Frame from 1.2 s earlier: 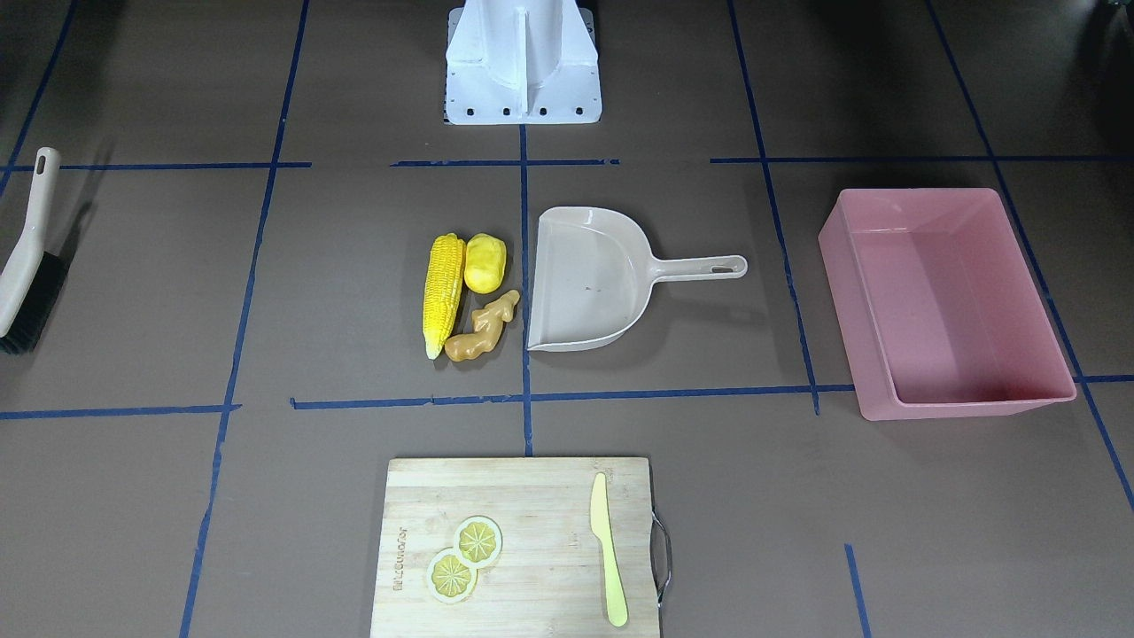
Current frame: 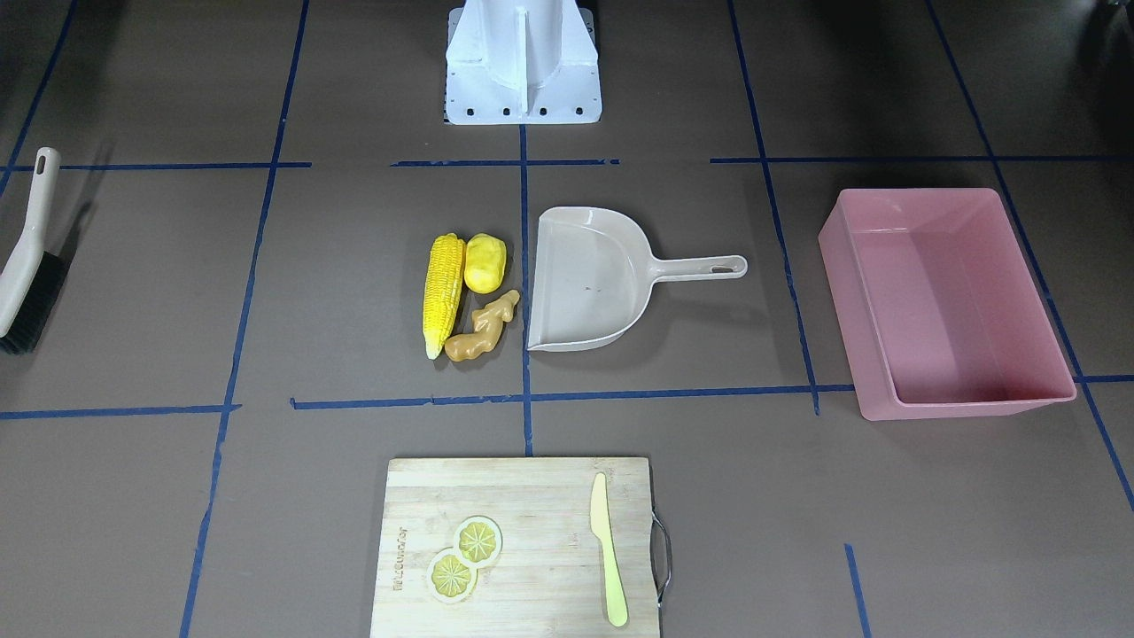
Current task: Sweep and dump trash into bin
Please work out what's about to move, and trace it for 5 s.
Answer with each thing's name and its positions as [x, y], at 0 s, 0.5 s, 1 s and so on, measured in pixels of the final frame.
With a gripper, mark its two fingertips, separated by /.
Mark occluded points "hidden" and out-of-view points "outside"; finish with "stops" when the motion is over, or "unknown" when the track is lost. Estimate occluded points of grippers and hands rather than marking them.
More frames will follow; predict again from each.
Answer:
robot's left gripper: outside outside outside outside outside outside [1127, 266]/[1049, 244] [961, 276]/[890, 237] [902, 281]/[833, 237] [888, 280]/[820, 237] [886, 280]/[820, 236]
robot's right gripper: outside outside outside outside outside outside outside outside outside [14, 215]/outside [50, 209]/outside

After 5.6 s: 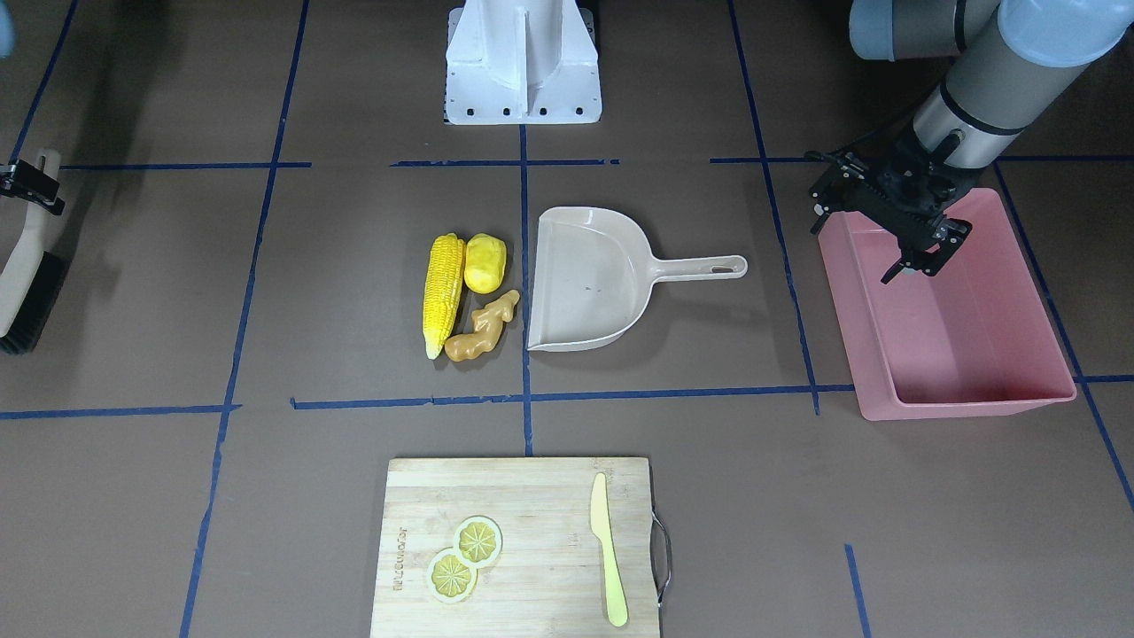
white hand brush with black bristles: [27, 266] [25, 266] [24, 267] [27, 266] [45, 261] [62, 255] [69, 252] stops
robot's left gripper: [884, 280]/[818, 234] [883, 279]/[818, 234] [881, 279]/[816, 233] [866, 277]/[804, 230] [808, 257]/[765, 201] [729, 247]/[707, 188] [739, 286]/[722, 230] [717, 296]/[704, 241] [714, 307]/[702, 254] [707, 304]/[696, 252] [704, 304]/[695, 258]
robot's right gripper: [67, 213]/[5, 209] [73, 217]/[18, 214] [67, 220]/[35, 218] [67, 219]/[50, 219] [83, 214]/[66, 215] [106, 199]/[88, 201] stops

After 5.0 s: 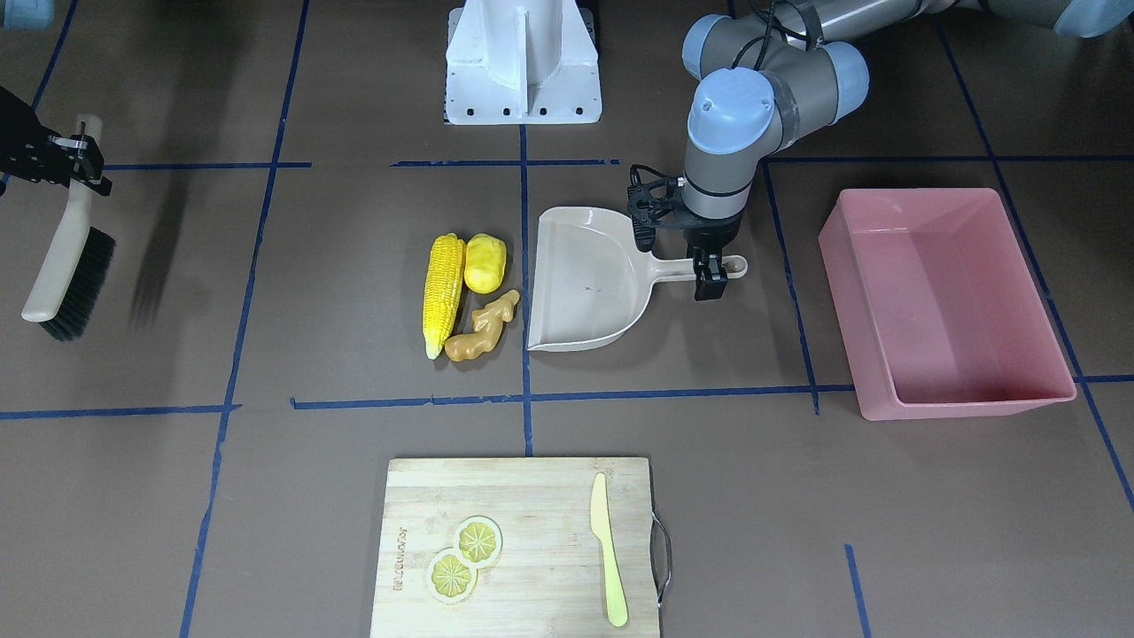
white hand brush with black bristles: [71, 248] [75, 245] [83, 243] [163, 250] [232, 253] [281, 251] [330, 250] [380, 262] [428, 274] [467, 278] [495, 274]
yellow corn cob: [443, 292] [443, 292] [443, 292] [443, 292] [443, 292] [443, 292] [443, 292] [443, 292] [462, 296] [495, 300] [523, 296]
yellow lemon-like piece: [485, 262] [485, 262] [485, 262] [485, 262] [485, 262] [485, 262] [485, 262] [485, 262] [499, 262] [526, 260] [554, 253]
ginger root: [484, 330] [484, 330] [484, 330] [484, 330] [484, 330] [484, 330] [484, 330] [484, 330] [497, 332] [526, 331] [556, 322]
robot's left gripper: [704, 304]/[695, 258] [704, 290]/[700, 272] [705, 284]/[700, 265] [701, 280]/[696, 261] stops
robot's right gripper: [109, 193]/[92, 194] [113, 190]/[95, 191] [121, 190]/[104, 192] [201, 197]/[184, 198] [269, 203]/[252, 202] [328, 195]/[310, 193] [370, 187]/[352, 185] [399, 196]/[382, 194] [442, 208]/[425, 206] [477, 217]/[461, 216] [499, 210]/[482, 210]

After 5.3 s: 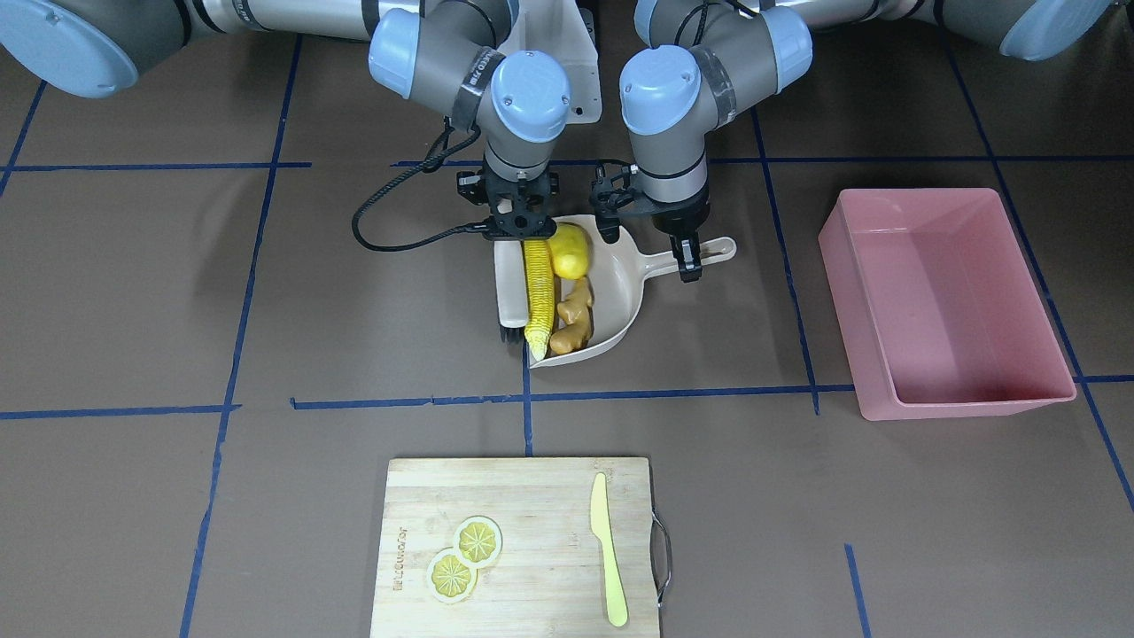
white hand brush with black bristles: [510, 271] [522, 273] [534, 276] [545, 278] [542, 278] [533, 278] [514, 276] [504, 273] [463, 273] [415, 274] [315, 280]
white dustpan: [592, 285] [589, 285] [587, 284] [585, 284] [578, 282] [571, 280] [569, 277] [567, 271] [564, 268] [564, 267] [580, 280]
yellow corn cob: [539, 294] [547, 292] [556, 290] [565, 287] [557, 284] [549, 282] [542, 281] [538, 275] [536, 273] [536, 273] [555, 287]
yellow lemon-like piece: [569, 250] [576, 252] [584, 255] [591, 257] [584, 255] [576, 253] [572, 249] [570, 246] [569, 241] [569, 238] [587, 246]
ginger root: [572, 317] [583, 314] [593, 311] [604, 309] [596, 305] [589, 303] [586, 301] [583, 298] [582, 296] [584, 296] [607, 310]
robot's left gripper: [692, 283]/[688, 265] [689, 282]/[686, 264] [689, 281]/[686, 263] [686, 280]/[683, 262] [669, 279]/[667, 260] [669, 278]/[667, 260] [665, 275]/[661, 257] [664, 275]/[660, 257] [656, 267]/[652, 247] [662, 269]/[658, 249] [686, 274]/[679, 253]
robot's right gripper: [514, 206]/[497, 207] [538, 212]/[522, 213] [549, 210]/[532, 211] [546, 212]/[529, 213] [541, 213]/[525, 215] [523, 211]/[506, 213] [516, 210]/[499, 212] [508, 205]/[490, 207] [469, 197]/[450, 200] [428, 212]/[409, 215] [351, 215]/[331, 217]

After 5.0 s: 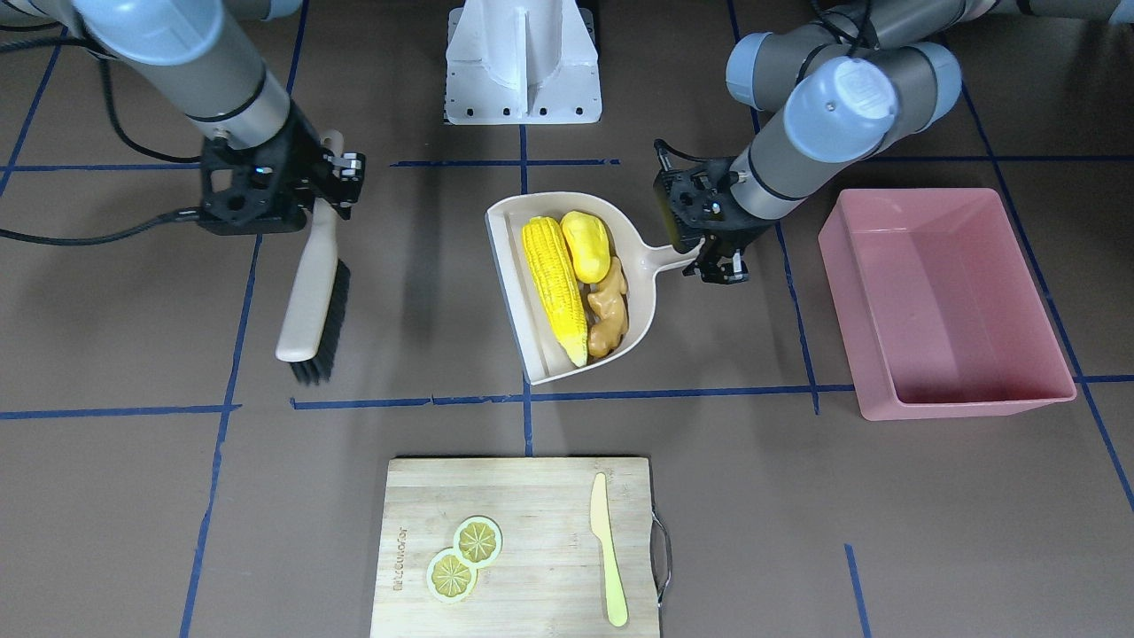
white hand brush with black bristles: [315, 280] [204, 284] [97, 286] [65, 267] [32, 249] [0, 230] [2, 229] [5, 227] [29, 235] [40, 236] [50, 236]
white dustpan: [579, 280] [689, 254] [798, 229] [903, 231] [1008, 233] [1113, 236] [1107, 238] [1101, 239] [1077, 239] [1078, 231] [1081, 222]
yellow corn cob: [555, 287] [670, 260] [784, 234] [894, 243] [1003, 251] [1113, 259] [1101, 270] [1080, 285] [926, 371] [914, 375] [909, 374]
yellow lemon-like piece: [587, 246] [689, 212] [791, 180] [892, 190] [994, 201] [1095, 211] [1090, 218] [1077, 228] [937, 281] [902, 280] [872, 276]
ginger root: [606, 310] [726, 279] [840, 250] hidden hidden hidden hidden [1126, 235] [1005, 276] [966, 327] [932, 378]
robot's left gripper: [686, 274]/[679, 253] [761, 237]/[750, 213] [902, 172]/[881, 151] [1061, 157]/[1033, 141] [1117, 142]/[1088, 131] outside outside outside outside outside outside
robot's right gripper: [352, 215]/[332, 217] [248, 213]/[225, 215] [148, 218]/[124, 219] [77, 217]/[52, 218] [41, 198]/[18, 198] [31, 186]/[9, 185] [36, 178]/[15, 176] [41, 174]/[21, 173] [64, 177]/[45, 177] [72, 177]/[53, 176] [81, 178]/[63, 177]

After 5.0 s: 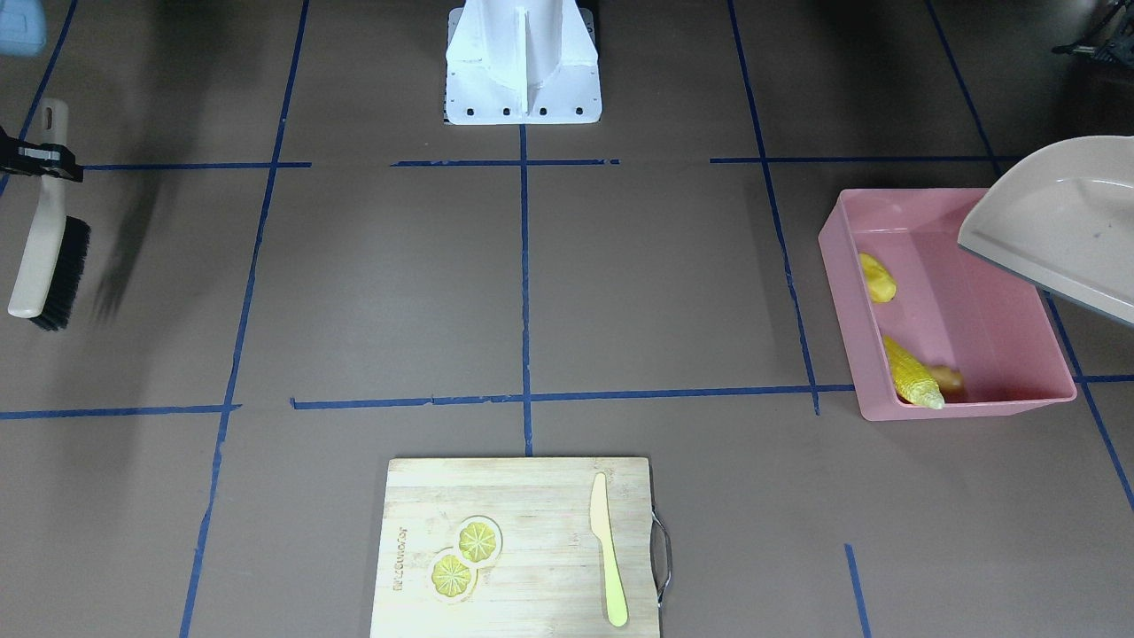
white hand brush with black bristles: [50, 236] [55, 255] [61, 273] [73, 272] [84, 271] stops
white dustpan: [1081, 222] [1063, 220] [1044, 218] [1017, 216] [992, 214] [985, 214] [930, 215] [816, 218] [702, 220] [652, 251] [618, 275]
robot's left gripper: outside outside outside outside/[1107, 115] [1114, 131]/[1083, 120] [1104, 132]/[1074, 120] [1032, 140]/[1007, 125] [912, 165]/[895, 148] [808, 206]/[799, 186] [743, 258]/[737, 239] [720, 280]/[716, 260]
robot's right gripper: [81, 178]/[63, 177] [89, 193]/[71, 193] [96, 221]/[78, 220] [109, 221]/[91, 220] [117, 220]/[99, 219] [132, 221]/[87, 219] [121, 230]/[54, 228] [72, 255]/[2, 255] [30, 263]/outside stops

